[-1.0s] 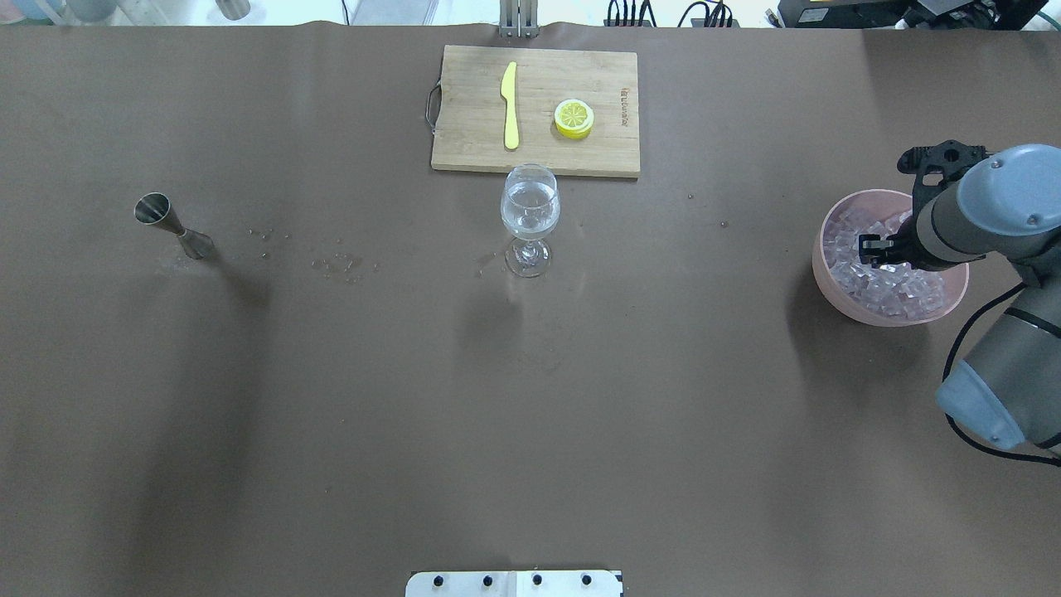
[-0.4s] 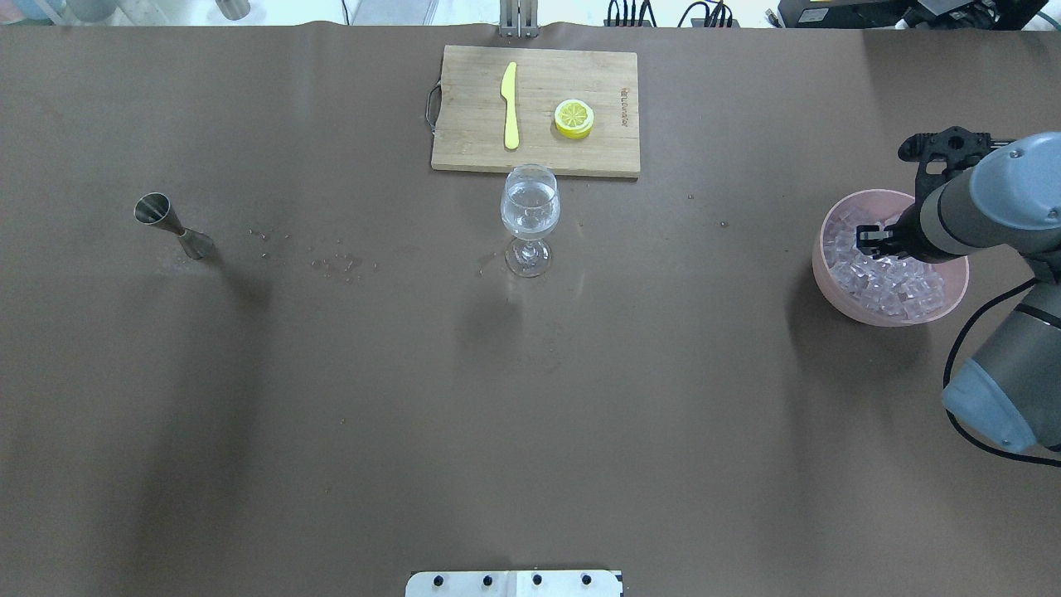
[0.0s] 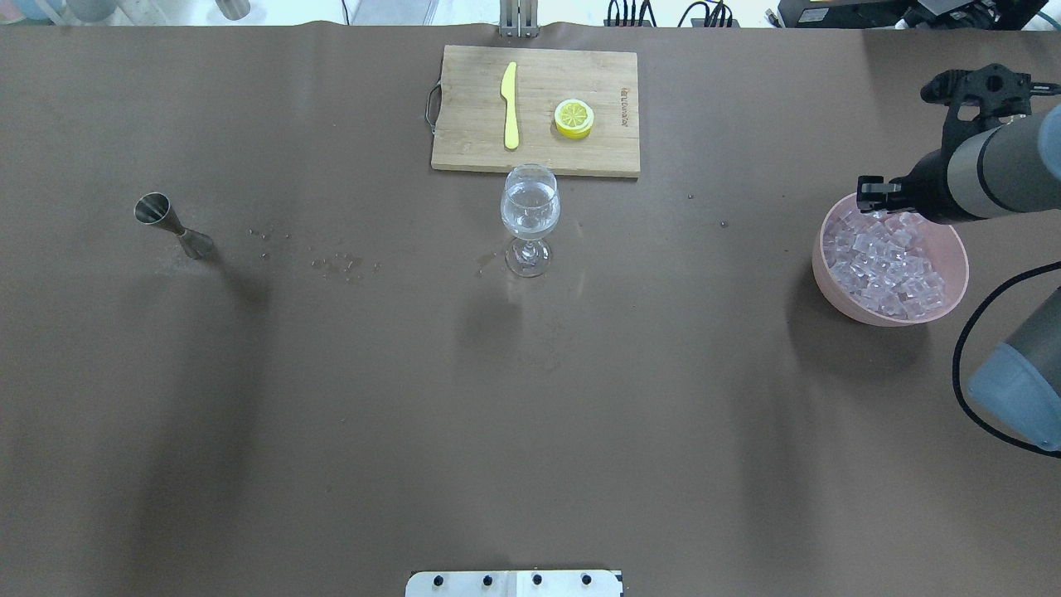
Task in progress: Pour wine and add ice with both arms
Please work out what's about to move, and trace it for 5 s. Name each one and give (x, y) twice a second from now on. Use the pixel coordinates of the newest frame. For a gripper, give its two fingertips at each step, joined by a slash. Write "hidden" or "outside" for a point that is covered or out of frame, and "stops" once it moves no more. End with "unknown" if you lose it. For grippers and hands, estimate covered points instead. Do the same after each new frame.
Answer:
clear ice cube: (877, 214) (771, 182) (638, 191) hidden hidden hidden hidden (530, 208) stops
robot's right gripper: (865, 206)/(886, 207) (758, 172)/(779, 175) (632, 179)/(653, 185) (564, 167)/(585, 174) (524, 163)/(545, 170) (519, 168)/(540, 174) (511, 166)/(552, 178) (511, 169)/(585, 189) (635, 155)/(714, 171) (830, 146)/(910, 147) (1053, 202)/outside

